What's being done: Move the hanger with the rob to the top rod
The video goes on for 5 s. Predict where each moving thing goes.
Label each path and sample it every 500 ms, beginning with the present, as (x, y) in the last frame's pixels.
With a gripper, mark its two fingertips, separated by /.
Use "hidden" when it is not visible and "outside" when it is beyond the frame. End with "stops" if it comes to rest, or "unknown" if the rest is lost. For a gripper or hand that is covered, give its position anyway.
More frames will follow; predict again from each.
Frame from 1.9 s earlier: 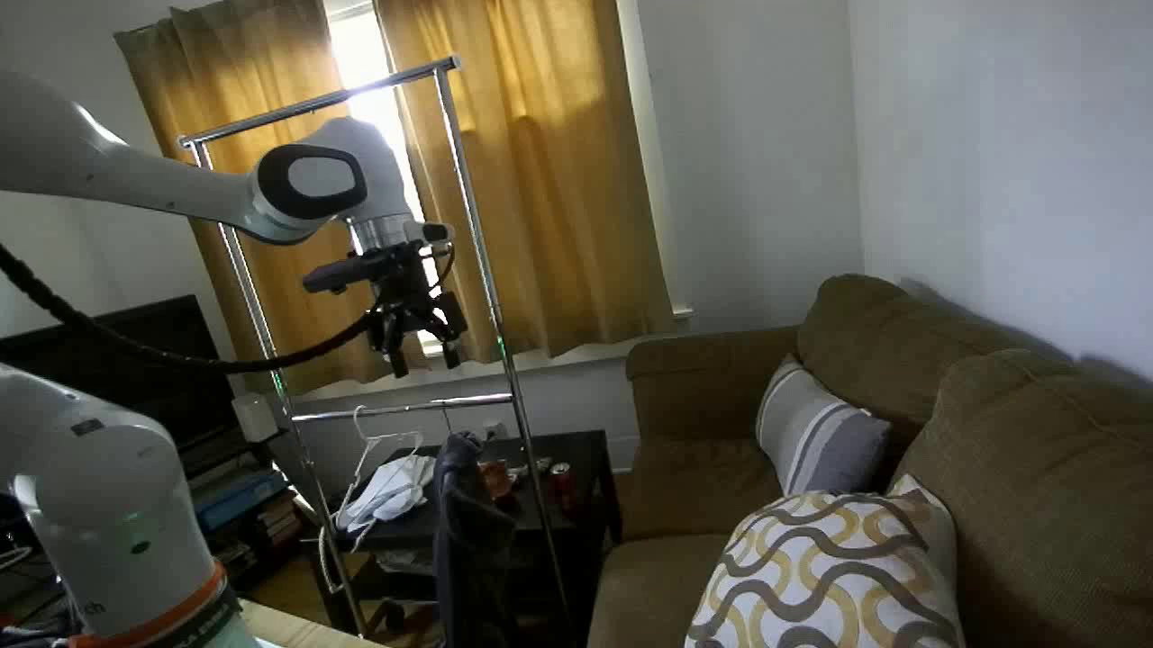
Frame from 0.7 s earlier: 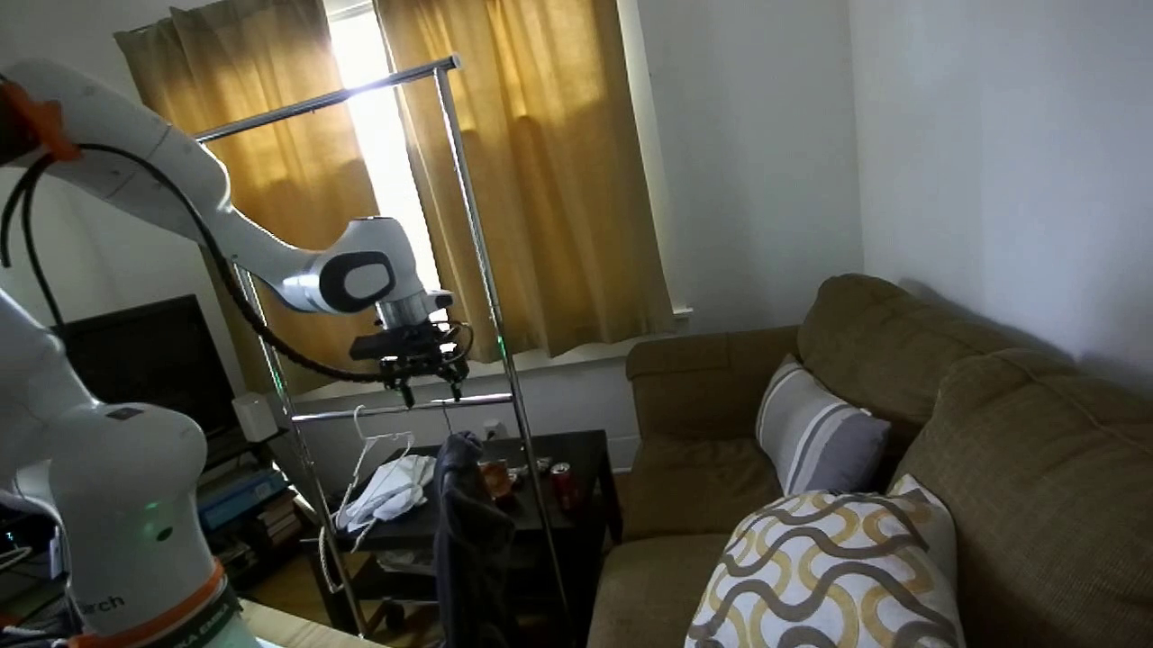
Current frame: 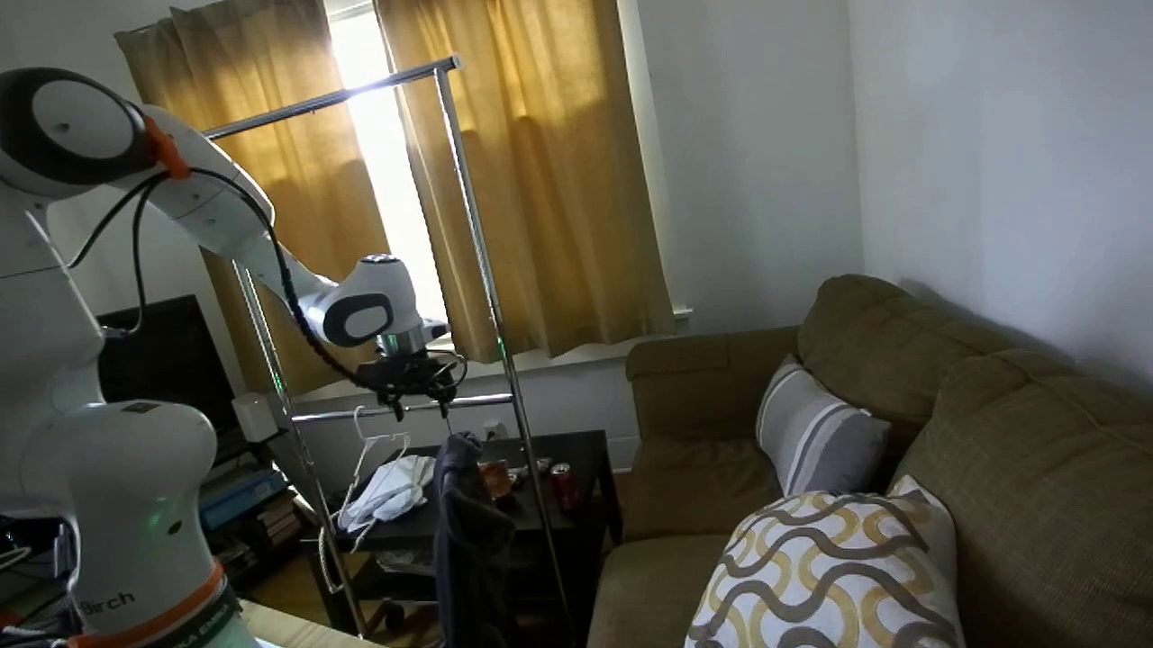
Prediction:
gripper: (445, 415)/(403, 419) (444, 415)/(403, 418) (455, 425)/(416, 430) (464, 436)/(428, 440) (470, 448)/(435, 451) (477, 453)/(447, 456) (464, 448)/(452, 449) (458, 446)/(454, 446) (456, 426)/(452, 427) (447, 428)/(443, 429) (441, 423)/(436, 424)

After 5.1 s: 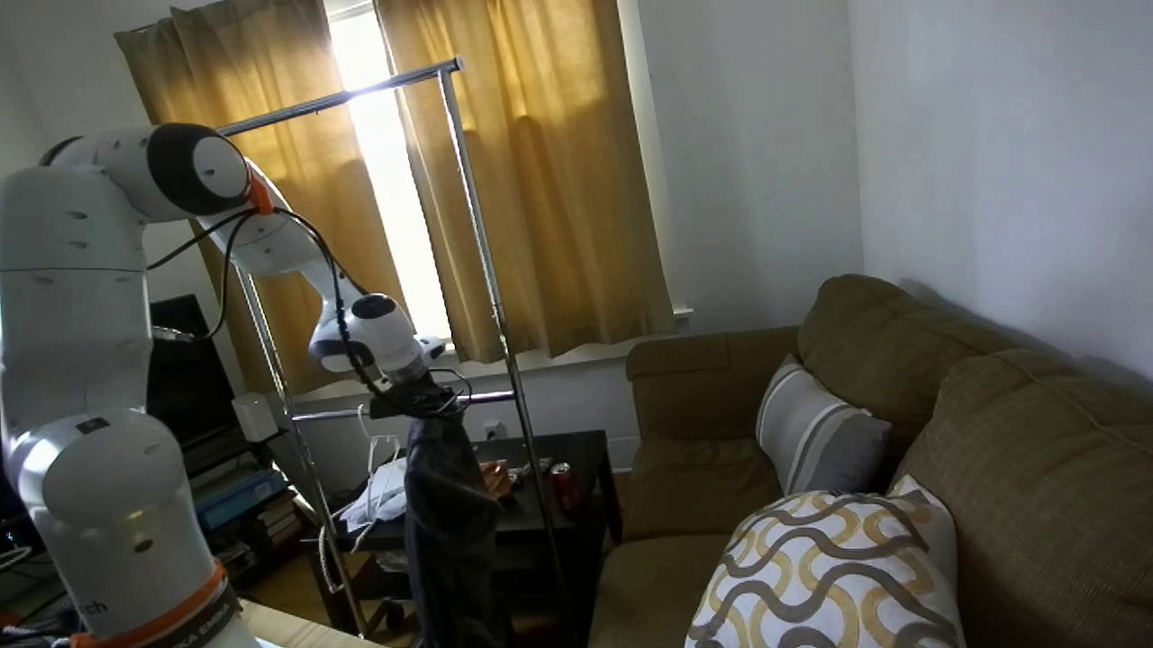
dark gray robe on hanger: (452, 545) (443, 537) (440, 526) (435, 515) (430, 498) (422, 474) (413, 459) (404, 444) (395, 418) (387, 383) (383, 363)
gripper: (437, 421)/(433, 421) (430, 419)/(425, 420) (422, 397)/(417, 398) (416, 391)/(411, 392) (400, 349)/(395, 350) (382, 281)/(378, 283) (374, 258)/(369, 260) (370, 250)/(366, 252) (348, 193)/(344, 196) (330, 140)/(326, 143) (337, 133)/(334, 136)

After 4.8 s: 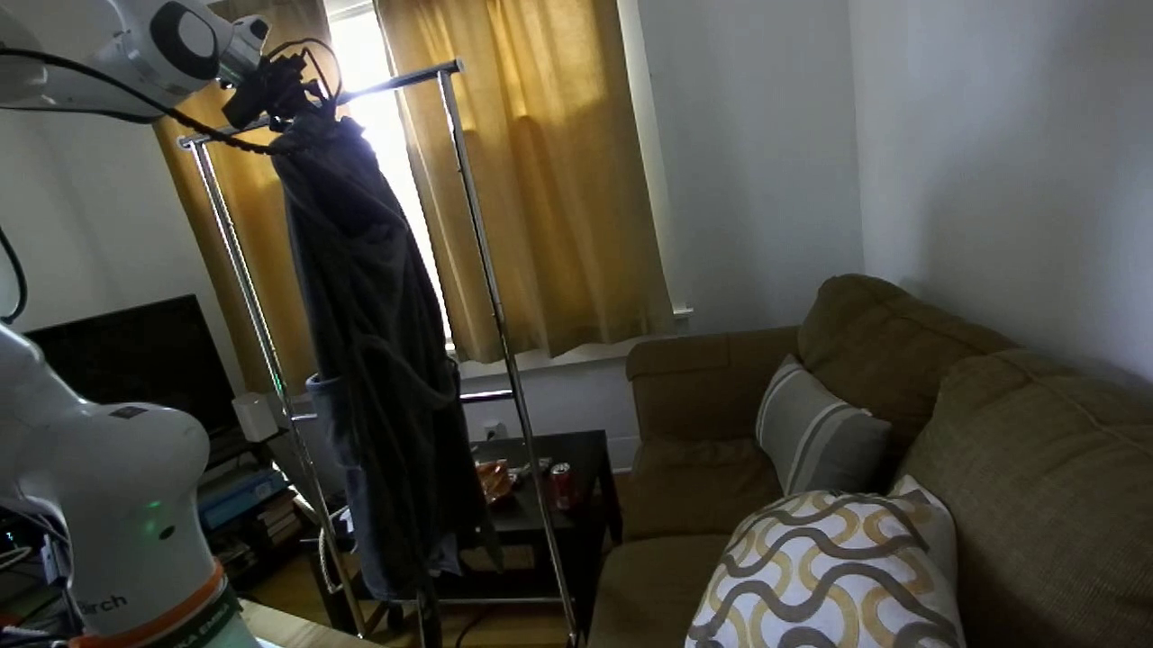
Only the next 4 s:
dark gray robe on hanger: (382, 362) (386, 363) (400, 351) (414, 321) (423, 326) (431, 331) (438, 335) (445, 339) (450, 342)
gripper: (336, 133)/(332, 136) (340, 137)/(336, 140) (359, 129)/(356, 132) (373, 109)/(370, 112) (393, 118)/(390, 120) (399, 127)/(396, 130) (401, 120)/(388, 130) (397, 96)/(370, 118) (372, 70)/(341, 96)

